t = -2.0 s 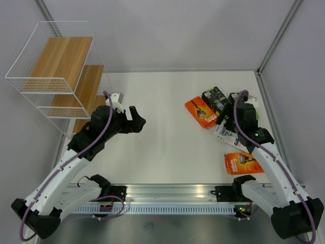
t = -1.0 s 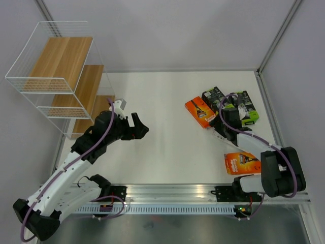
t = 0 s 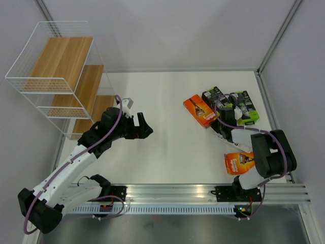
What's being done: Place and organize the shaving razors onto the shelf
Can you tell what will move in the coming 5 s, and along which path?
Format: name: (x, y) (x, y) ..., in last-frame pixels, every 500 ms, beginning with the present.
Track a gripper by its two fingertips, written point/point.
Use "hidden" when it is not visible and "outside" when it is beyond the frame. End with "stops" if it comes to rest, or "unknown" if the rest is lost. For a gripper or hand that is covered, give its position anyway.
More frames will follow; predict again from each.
orange razor box: (200, 111) (188, 110) (157, 119) (130, 117) (105, 115) (102, 124) (103, 126) (102, 130) (100, 134) (95, 133) (91, 132)
robot's left gripper: (137, 130)/(152, 130) (136, 124)/(152, 125) (125, 104)/(142, 104) (108, 96)/(127, 94) (98, 98)/(117, 95) (97, 99)/(116, 96) (100, 100)/(119, 97) (101, 102)/(120, 98) (96, 106)/(115, 102) (93, 108)/(112, 104) (94, 107)/(113, 104)
robot's right gripper: (211, 124)/(212, 124) (205, 115)/(205, 115) (173, 114)/(173, 114) (140, 100)/(140, 100) (119, 108)/(119, 108) (116, 114)/(116, 114) (121, 116)/(121, 116) (119, 129)/(119, 129) (114, 140)/(114, 140) (109, 137)/(109, 137) (108, 134)/(108, 134)

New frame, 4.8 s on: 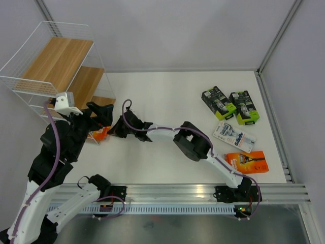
orange razor box: (246, 163) (246, 163) (246, 163) (246, 163) (246, 163) (246, 163) (246, 163) (246, 163) (247, 162) (229, 154) (198, 142)
robot's left gripper: (93, 108)/(112, 104) (96, 107)/(116, 103) (98, 106)/(118, 102) (110, 99)/(130, 96) (156, 110)/(170, 111) (201, 153)/(214, 152) (220, 159)/(231, 157) (221, 162)/(230, 159) (227, 160)/(227, 160) (196, 143)/(196, 143) (154, 130)/(154, 130)
robot's right gripper: (108, 133)/(108, 133) (106, 136)/(106, 136) (104, 134)/(112, 138) (140, 118)/(149, 123) (228, 107)/(240, 118) (247, 112)/(260, 125) (244, 105)/(256, 118) (243, 104)/(256, 117) (244, 104)/(256, 117) (233, 108)/(244, 119) (194, 113)/(206, 120)

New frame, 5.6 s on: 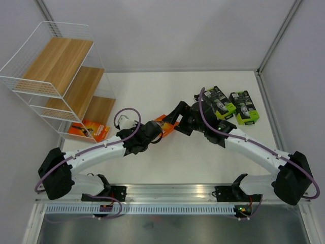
orange razor box: (161, 128) (163, 131) (164, 133) (164, 132) (163, 129) (161, 129) (163, 137) (164, 139) (164, 139) (163, 139) (159, 137)
robot's left gripper: (149, 129)/(149, 129) (147, 135)/(147, 135) (152, 137)/(152, 137) (154, 132)/(154, 132) (148, 137)/(159, 130) (136, 132)/(150, 127) (137, 137)/(151, 133) (138, 138)/(151, 134) stops
robot's right gripper: (163, 119)/(174, 127) (177, 134)/(187, 144) (166, 128)/(173, 141) (162, 130)/(167, 141) (165, 132)/(167, 135) (164, 130)/(167, 130) (163, 139)/(166, 138) (170, 131)/(182, 129) (184, 144)/(192, 148) (176, 144)/(182, 148) (176, 147)/(176, 147)

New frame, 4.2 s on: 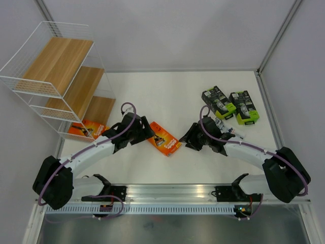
orange razor box: (164, 139) (163, 139) (156, 135) (147, 132) (141, 132) (141, 131) (143, 130) (142, 132) (142, 131) (137, 127) (129, 121)
robot's left gripper: (142, 138)/(154, 133) (139, 138)/(152, 132) (141, 141)/(152, 134) (142, 148)/(148, 138) (143, 147)/(146, 140) (144, 144)/(145, 140) (142, 143)/(143, 140) (140, 147)/(142, 143) (140, 149)/(141, 147) (137, 139)/(137, 139) (130, 126)/(130, 126)
robot's right gripper: (180, 141)/(186, 145) (176, 146)/(180, 149) (172, 143)/(172, 143) (161, 132)/(161, 132) (157, 135)/(157, 135) (155, 140)/(155, 140) (153, 141)/(153, 141) (153, 143)/(153, 143) (151, 145)/(151, 145) (148, 144)/(154, 150) (170, 128)/(179, 137)

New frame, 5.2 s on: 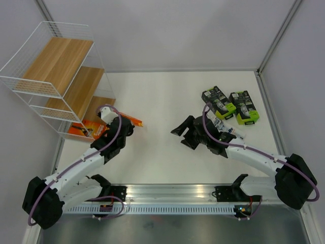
orange razor box: (126, 118) (120, 115) hidden hidden (117, 120) (119, 118) (120, 119) (118, 120) (116, 120) (111, 117) (108, 116)
robot's left gripper: (128, 120)/(128, 120) (124, 129)/(124, 129) (116, 123)/(116, 123) (111, 119)/(111, 119) (124, 130)/(124, 130) (124, 132)/(131, 127) (114, 130)/(126, 122) (117, 129)/(127, 123) (119, 127)/(122, 124) (114, 121)/(117, 118) (110, 123)/(112, 119)
robot's right gripper: (172, 132)/(181, 141) (171, 137)/(181, 146) (170, 139)/(179, 147) (169, 139)/(179, 148) (169, 142)/(179, 150) (169, 142)/(179, 150) (168, 142)/(179, 150) stops

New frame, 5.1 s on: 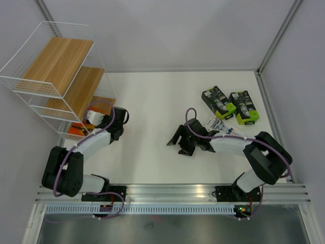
orange razor box: (108, 116) (108, 115) (110, 114) (110, 115) (109, 116) (107, 115) (97, 113) (93, 113) stops
robot's left gripper: (110, 123)/(112, 119) (114, 124)/(116, 113) (120, 117)/(126, 107) (132, 115)/(136, 114) (127, 116)/(128, 116) (124, 117)/(127, 117) (112, 115)/(127, 114) (110, 113)/(125, 113) (109, 107)/(124, 107) (143, 100)/(160, 104) (155, 124)/(171, 127)
robot's right gripper: (168, 144)/(179, 152) (168, 144)/(178, 152) (168, 145)/(178, 153) (172, 143)/(183, 151) (174, 143)/(185, 151) (173, 141)/(184, 149) (173, 141)/(183, 149) (173, 141)/(183, 149) (173, 141)/(183, 149) (182, 112)/(198, 117) (231, 92)/(248, 99)

